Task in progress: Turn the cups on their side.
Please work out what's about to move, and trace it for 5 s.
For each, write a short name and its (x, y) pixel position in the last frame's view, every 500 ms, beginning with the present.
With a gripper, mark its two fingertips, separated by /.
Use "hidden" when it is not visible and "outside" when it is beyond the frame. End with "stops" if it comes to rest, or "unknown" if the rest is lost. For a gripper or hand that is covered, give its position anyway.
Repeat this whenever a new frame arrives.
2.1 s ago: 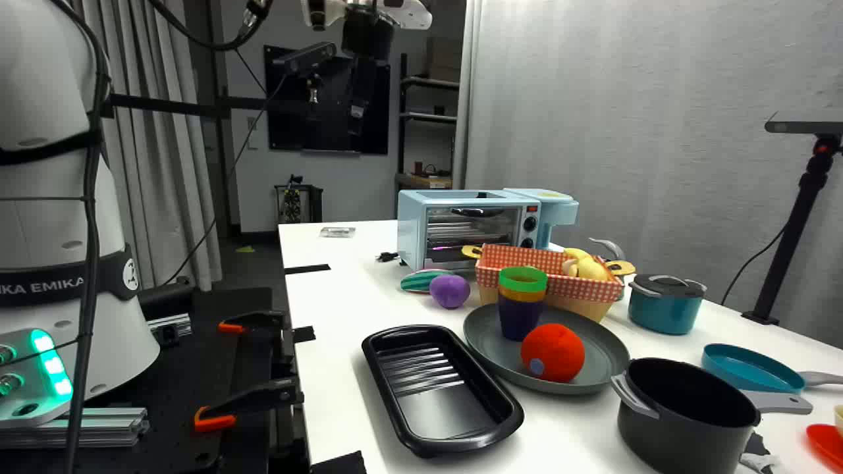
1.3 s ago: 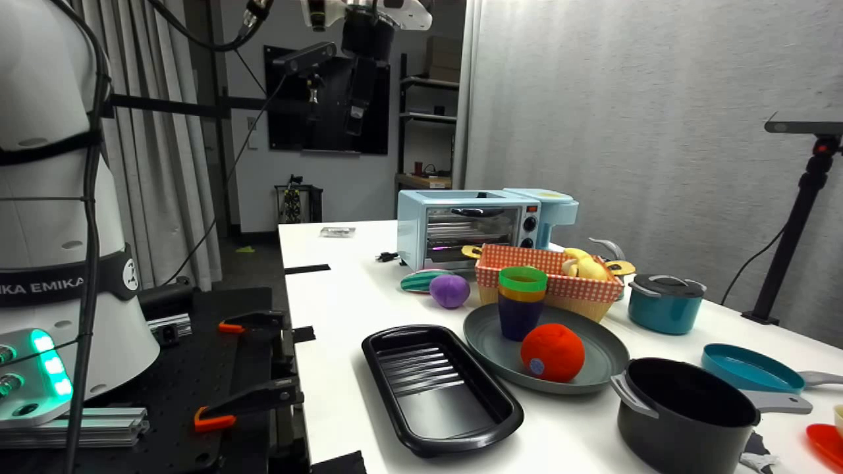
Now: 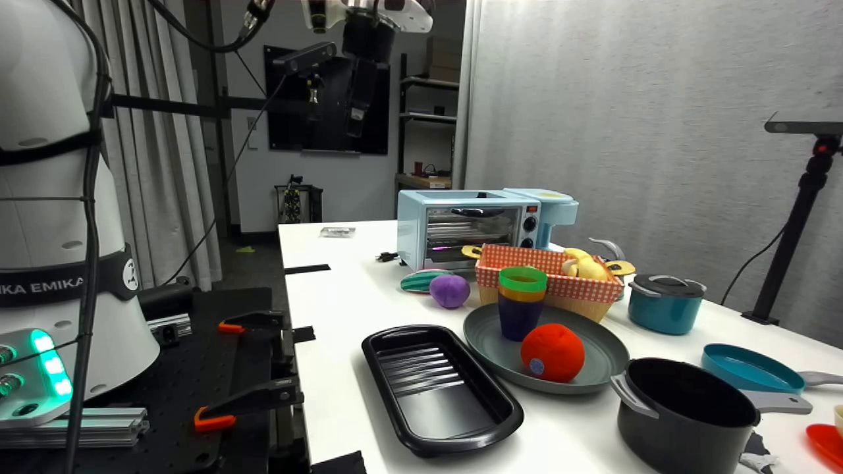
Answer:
gripper: (354, 135)/(350, 135) (357, 135)/(353, 135) (357, 135)/(353, 135) (370, 141)/(366, 140) (420, 151)/(412, 150) (439, 158)/(431, 157) (437, 165)/(429, 163) (453, 179)/(445, 175) (485, 194)/(476, 187) (512, 211)/(502, 202) (527, 231)/(516, 220)

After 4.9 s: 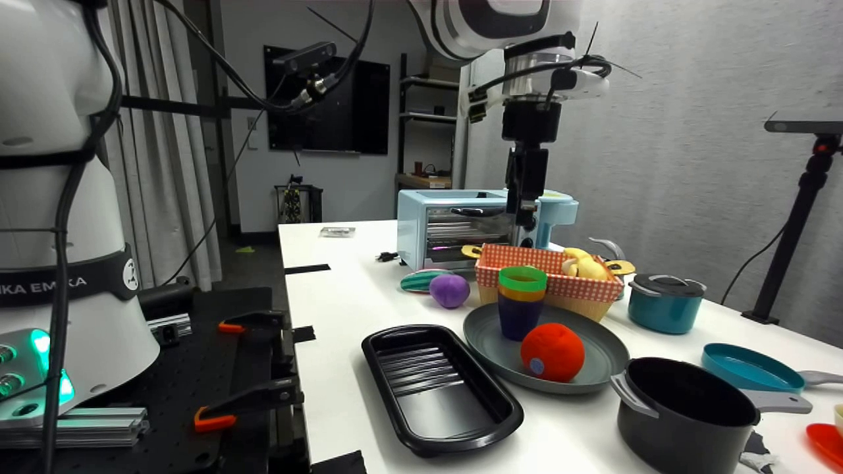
stack of colored cups: (522, 303) (522, 303) (522, 303) (522, 303) (521, 303) (538, 299) (563, 295) (587, 290) (582, 299) (573, 308) (559, 315)
gripper: (523, 225)/(513, 215) (529, 252)/(519, 238) (527, 276)/(518, 260) (536, 294)/(525, 276) (533, 312)/(525, 295) (529, 310)/(526, 305) (542, 294)/(541, 293) (590, 278)/(589, 278) (588, 280)/(586, 280) (577, 288)/(575, 290) (562, 296)/(560, 297)

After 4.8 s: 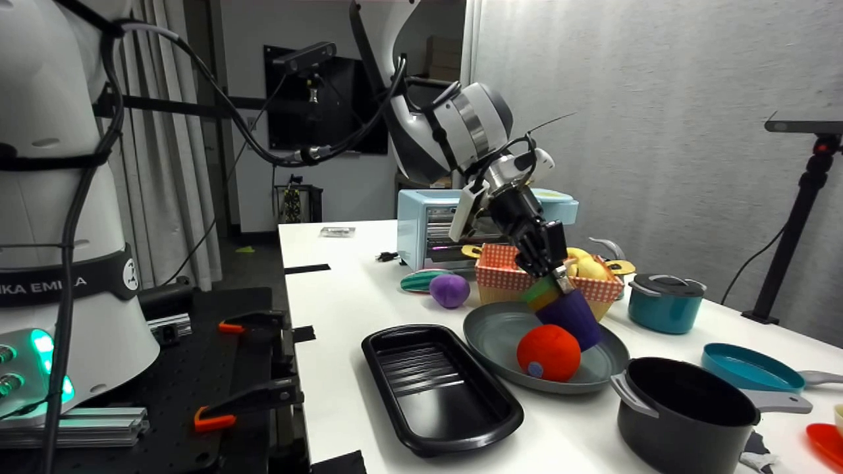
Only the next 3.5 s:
stack of colored cups: (562, 312) (553, 320) (547, 326) stops
gripper: (568, 292)/(566, 294) (553, 302)/(550, 304) (554, 295)/(538, 306) (556, 287)/(530, 304) (536, 280)/(513, 291) (512, 264)/(493, 269) (487, 233)/(471, 234) (446, 195)/(433, 199)

